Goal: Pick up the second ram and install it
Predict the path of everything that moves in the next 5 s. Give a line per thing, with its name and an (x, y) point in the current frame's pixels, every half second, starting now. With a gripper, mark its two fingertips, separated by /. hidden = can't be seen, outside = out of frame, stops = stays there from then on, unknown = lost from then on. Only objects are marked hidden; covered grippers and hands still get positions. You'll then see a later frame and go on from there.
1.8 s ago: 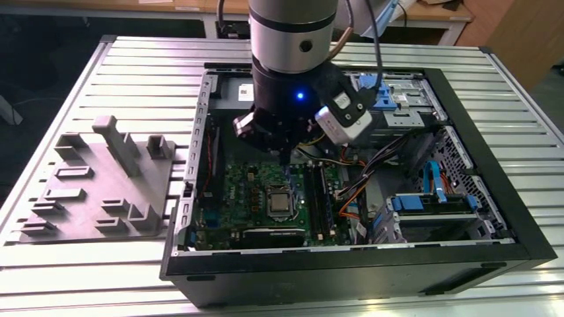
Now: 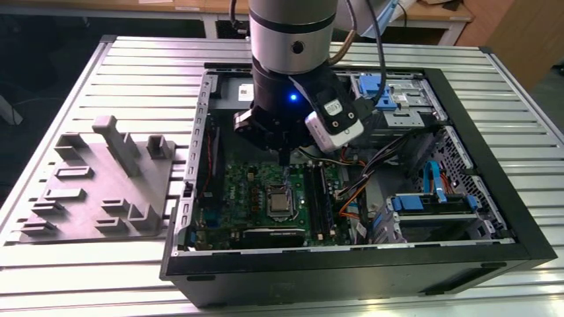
RAM stick: (287, 174) (288, 175) (290, 175) (295, 176) (300, 177) (306, 178) (311, 180) (315, 181) (318, 183) stops
gripper: (284, 161)/(283, 161) (286, 161)/(285, 162) (288, 162)/(287, 162) (293, 163)/(292, 163) (299, 163)/(299, 163) (303, 164)/(302, 165) (307, 165)/(307, 165) (313, 166)/(312, 166) (315, 168)/(314, 168) stops

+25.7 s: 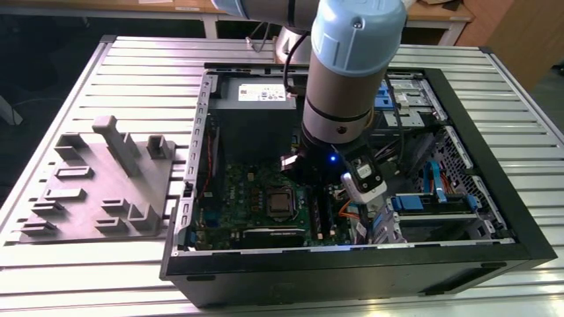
gripper: (315, 192)/(314, 192) (315, 192)/(314, 192) (317, 192)/(312, 192) (318, 190)/(313, 190) (319, 185)/(314, 185) (321, 181)/(315, 181) (321, 179)/(316, 179) stops

